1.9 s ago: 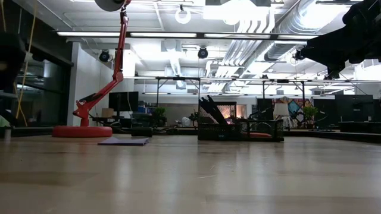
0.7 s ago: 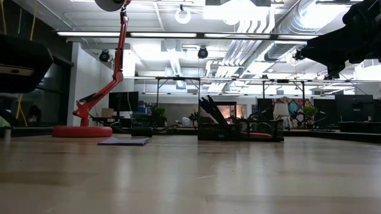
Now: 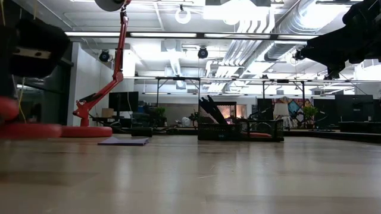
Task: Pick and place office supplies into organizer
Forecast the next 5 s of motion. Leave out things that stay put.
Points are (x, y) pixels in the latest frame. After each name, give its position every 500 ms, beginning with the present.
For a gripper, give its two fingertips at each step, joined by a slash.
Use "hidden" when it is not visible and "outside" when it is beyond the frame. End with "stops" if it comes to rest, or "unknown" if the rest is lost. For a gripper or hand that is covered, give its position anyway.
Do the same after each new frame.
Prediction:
red-handled scissors: (12, 124) (61, 82) (96, 44) (142, 14) (192, 11) (199, 23) (201, 30) (207, 26) (210, 21) (211, 20) (214, 21)
robot's left gripper: (2, 106)/outside (83, 50)/(81, 50) outside outside outside outside (210, 1)/(210, 0) outside outside outside outside
robot's right gripper: (306, 45)/(300, 54) (306, 45)/(300, 54) (306, 45)/(300, 54) (306, 45)/(300, 54) (306, 45)/(300, 54) (306, 45)/(300, 54) (306, 45)/(300, 54) (303, 41)/(299, 50) (303, 29)/(298, 38) (305, 21)/(293, 33) (283, 13)/(275, 24)

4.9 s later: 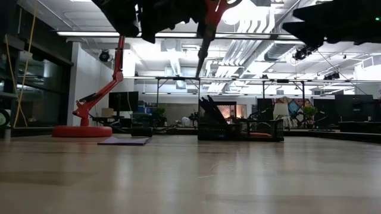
red-handled scissors: (212, 20) (220, 27) (222, 29) (223, 31) (224, 35) (225, 39) (228, 42) (229, 43) (231, 50) (226, 65) (217, 82)
robot's left gripper: outside outside outside outside (238, 1)/outside (225, 43)/(220, 26) (215, 46)/(211, 32) (195, 48)/(194, 38) (185, 58)/(186, 50) (185, 56)/(184, 47) (184, 59)/(184, 51)
robot's right gripper: (292, 14)/(282, 27) (257, 11)/(250, 22) (245, 2)/(236, 15) (243, 11)/(241, 13) (242, 14)/(241, 14) (243, 18)/(242, 19) (239, 28)/(239, 28) (240, 26)/(240, 26) (240, 37)/(240, 37) (234, 50)/(234, 50) (220, 76)/(220, 76)

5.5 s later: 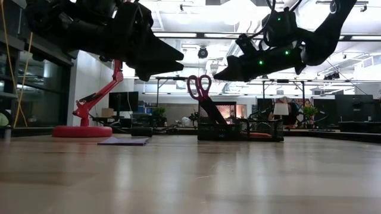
robot's left gripper: (184, 61)/(183, 52) (182, 65)/(182, 57) (178, 52)/(175, 43) (167, 70)/(165, 64) (166, 72)/(165, 67) (156, 91)/(155, 89) (148, 99)/(148, 99) (137, 110)/(136, 109) (129, 114)/(126, 113) (128, 109)/(125, 111) (128, 113)/(125, 116)
robot's right gripper: (214, 78)/(215, 78) (202, 51)/(203, 52) (207, 50)/(205, 53) (216, 49)/(218, 52) (274, 7)/(271, 14) (295, 3)/(291, 10) outside/(294, 8) stops

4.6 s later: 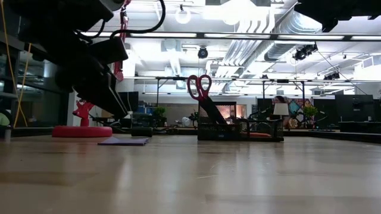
purple sticky note pad: (124, 141) (124, 141) (129, 142) (134, 142) (137, 142) (137, 143) (137, 143) (139, 141) (150, 132) (182, 107) (216, 90)
robot's left gripper: (128, 109)/(125, 111) (127, 116)/(123, 120) (125, 127)/(119, 136) (129, 139)/(126, 144) (132, 137)/(128, 141) (136, 134)/(131, 134) (136, 136)/(131, 137) (135, 143)/(129, 147) (138, 142)/(136, 145) (172, 115)/(172, 114) (214, 91)/(217, 88)

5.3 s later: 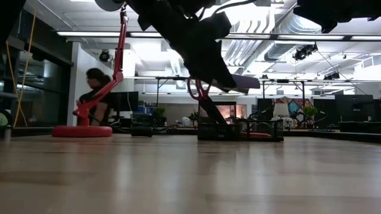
purple sticky note pad: (238, 82) (242, 78) (240, 79) (247, 70) (253, 60) (257, 53) (256, 53) (255, 54) (249, 61) (249, 60) (249, 64)
robot's left gripper: (229, 85)/(233, 81) (233, 80)/(239, 75) (232, 82)/(238, 76) (239, 74)/(245, 68) (245, 63)/(251, 61) (249, 55)/(255, 53) (249, 55)/(255, 54) (248, 56)/(254, 54) (245, 62)/(250, 61) stops
robot's right gripper: (296, 3)/(293, 11) (296, 5)/(293, 13) (296, 5)/(293, 13) (297, 1)/(293, 11) outside/(293, 13) (295, 11)/(294, 30) (284, 44)/(286, 59) (270, 44)/(272, 59) (268, 39)/(270, 55) (261, 38)/(263, 54) (246, 48)/(249, 60)

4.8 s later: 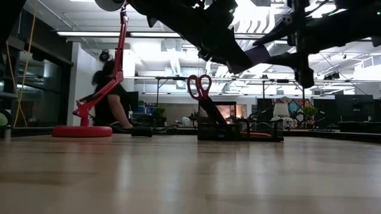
purple sticky note pad: (249, 60) (248, 69) (247, 78) (252, 84) (264, 83) (267, 88) (264, 96) (260, 107) (255, 121) (253, 126) (257, 127)
robot's left gripper: (246, 61)/(250, 60) (238, 69)/(243, 69) (226, 77)/(232, 80) (223, 85)/(228, 86) (238, 66)/(246, 57) (197, 65)/(199, 58) (190, 65)/(192, 58) (189, 66)/(192, 59) (189, 70)/(191, 64) (187, 73)/(189, 68) (187, 74)/(189, 67)
robot's right gripper: (252, 46)/(255, 61) (247, 51)/(247, 52) (250, 63)/(250, 63) (265, 73)/(265, 73) (278, 67)/(278, 67) (276, 72)/(276, 72) (270, 80)/(270, 80) (269, 98)/(269, 98) (260, 111)/(260, 111) (257, 120)/(264, 126) (250, 107)/(266, 116)

